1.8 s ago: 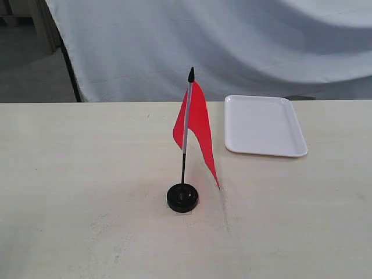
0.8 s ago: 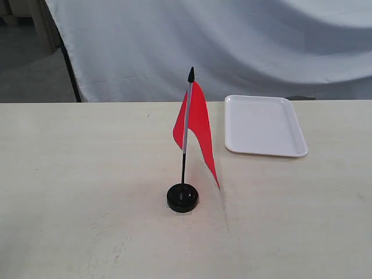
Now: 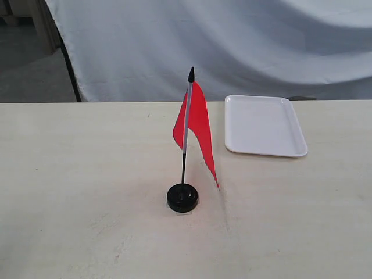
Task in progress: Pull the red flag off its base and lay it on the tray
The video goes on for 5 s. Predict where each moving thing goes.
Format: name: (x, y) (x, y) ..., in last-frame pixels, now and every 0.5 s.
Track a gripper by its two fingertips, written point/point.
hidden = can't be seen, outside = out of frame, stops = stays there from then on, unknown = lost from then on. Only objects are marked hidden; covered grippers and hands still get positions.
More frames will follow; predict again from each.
red flag on a pole: (194, 124) (194, 124) (194, 124) (194, 124) (194, 124) (194, 124) (194, 124) (191, 124) (188, 124) (193, 113) (231, 82)
robot's right gripper: outside outside outside (332, 100)/(332, 100) (238, 152)/(244, 149) (195, 178)/(243, 158) (173, 172)/(217, 155) (178, 163)/(200, 155) (172, 168)/(190, 160) (180, 152)/(183, 151) (229, 128)/(231, 127)

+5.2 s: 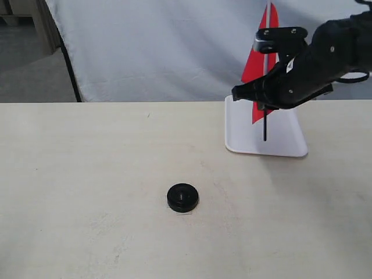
red flag on a pole: (263, 67) (280, 73) (275, 90) (268, 106) (263, 117) stops
robot's right gripper: (258, 107)/(261, 106) (284, 104)/(287, 103) (281, 116)/(283, 115) (279, 130)/(282, 129) (275, 124)/(292, 118) (285, 99)/(286, 99) (343, 119)/(343, 119) outside outside stops

